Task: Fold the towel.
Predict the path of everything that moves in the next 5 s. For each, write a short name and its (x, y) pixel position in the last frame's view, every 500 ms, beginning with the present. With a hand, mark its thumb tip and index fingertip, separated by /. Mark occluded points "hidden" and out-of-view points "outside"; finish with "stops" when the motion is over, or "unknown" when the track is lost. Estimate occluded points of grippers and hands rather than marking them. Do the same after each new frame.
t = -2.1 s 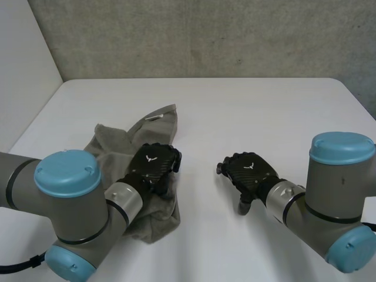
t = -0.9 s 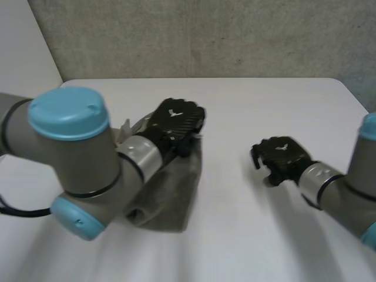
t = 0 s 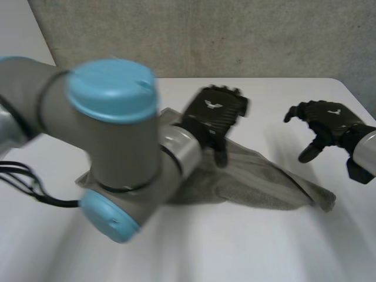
gray towel: (203, 167) (203, 167) (203, 167) (203, 167) (185, 116) (159, 52) (180, 150) (182, 157) (183, 157) (186, 157) (188, 155)
left hand: (222, 165)/(243, 115) (127, 156)/(144, 133) (122, 159)/(135, 138) (116, 162)/(127, 144) (113, 163)/(122, 147) outside (106, 167)/(114, 154) (104, 179)/(115, 163) (104, 184)/(116, 166) (103, 184)/(115, 164) (97, 183)/(108, 162)
right hand: (302, 160)/(286, 121) (218, 180)/(190, 156) (209, 176)/(186, 155) (200, 172)/(182, 155) (195, 169)/(180, 155) outside (255, 167)/(239, 156) (272, 191)/(243, 163) (277, 197)/(253, 172) (284, 186)/(268, 170) (292, 180)/(276, 163)

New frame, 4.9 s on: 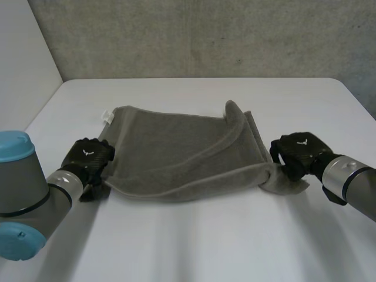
gray towel: (189, 155) (188, 156) (186, 157) (187, 142) (187, 110) (186, 65) (192, 92) (197, 115) (203, 139) (205, 151) (203, 156)
left hand: (98, 183)/(109, 162) (94, 183)/(104, 163) (91, 183)/(99, 165) (74, 137)/(84, 122) (69, 117)/(81, 104) outside (93, 89)/(101, 74) (101, 105)/(109, 90) (109, 121)/(118, 105) (108, 137)/(120, 115) (103, 154)/(118, 120)
right hand: (292, 179)/(276, 162) (292, 185)/(277, 169) (292, 192)/(277, 177) (319, 130)/(303, 117) (337, 115)/(317, 105) outside (295, 80)/(280, 66) (300, 98)/(286, 84) (306, 117)/(292, 102) (308, 143)/(292, 122) (308, 175)/(287, 144)

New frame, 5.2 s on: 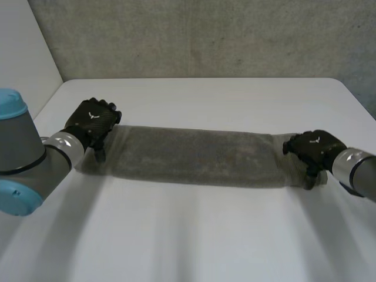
gray towel: (203, 158) (215, 160) (217, 160) (239, 159) (231, 161) (214, 164) (202, 166) (196, 168) (191, 171) stops
left hand: (101, 161)/(117, 122) (100, 163)/(117, 124) (101, 165)/(119, 125) (102, 165)/(119, 124) (121, 164)/(138, 122) (144, 162)/(162, 120) (156, 153)/(174, 109) (152, 133)/(167, 85) (139, 122)/(147, 74) (163, 153)/(172, 108) (181, 182)/(189, 141)
right hand: (308, 187)/(286, 153) (330, 184)/(316, 168) (333, 182)/(321, 169) (362, 168)/(350, 154) (331, 169)/(314, 147) (283, 175)/(259, 143) (243, 173)/(217, 140) (216, 159)/(194, 136) (193, 164)/(168, 135) (217, 174)/(196, 131) (225, 179)/(209, 137)

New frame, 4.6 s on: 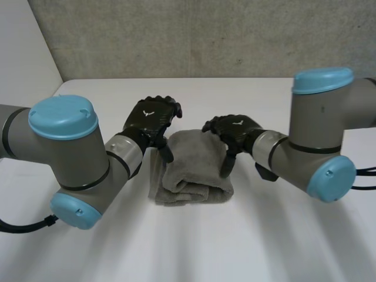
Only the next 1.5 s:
left hand: (169, 161)/(179, 117) (184, 187)/(192, 147) (158, 159)/(166, 115) (138, 137)/(145, 89)
right hand: (224, 176)/(204, 130) (226, 180)/(210, 138) (230, 147)/(217, 99) (234, 121)/(223, 67)

